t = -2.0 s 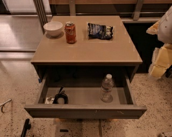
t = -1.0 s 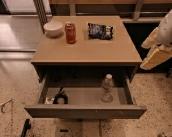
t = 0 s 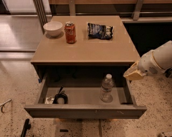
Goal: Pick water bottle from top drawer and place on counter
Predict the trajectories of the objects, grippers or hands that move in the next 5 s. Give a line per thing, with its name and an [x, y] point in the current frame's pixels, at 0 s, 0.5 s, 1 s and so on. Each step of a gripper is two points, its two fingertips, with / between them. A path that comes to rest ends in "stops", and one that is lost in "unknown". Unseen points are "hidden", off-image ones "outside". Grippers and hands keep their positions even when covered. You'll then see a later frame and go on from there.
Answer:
robot gripper with yellow padded fingers: [124, 77]/[126, 73] [122, 80]/[124, 76] [120, 83]/[122, 79] [118, 89]/[121, 78] [117, 95]/[121, 74] [115, 97]/[121, 73] [111, 99]/[119, 72] [107, 98]/[115, 72] [102, 97]/[111, 71] [101, 93]/[107, 74] [100, 88]/[103, 78]

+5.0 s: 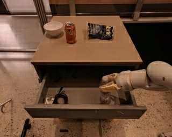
clear plastic water bottle: [105, 90] [105, 89] [105, 88] [99, 76] [95, 64] [93, 52] [91, 40] [92, 39] [94, 36] stops
robot gripper with yellow padded fingers: [100, 88]/[103, 78] [100, 87]/[103, 77] [99, 85]/[102, 76] [93, 74]/[97, 65] [89, 60]/[92, 52] [87, 47]/[91, 39] [85, 33]/[89, 26] [85, 32]/[90, 25] [88, 29]/[92, 23] [89, 28]/[93, 22] [90, 28]/[94, 22]

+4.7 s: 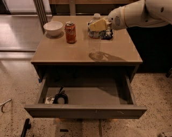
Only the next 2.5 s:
clear plastic water bottle: [95, 35] [95, 36] [96, 38] stops
robot gripper with yellow padded fingers: [90, 27]/[94, 21] [90, 29]/[94, 23] [91, 30]/[95, 24] [91, 31]/[95, 25] [91, 31]/[95, 25] [90, 32]/[94, 25]

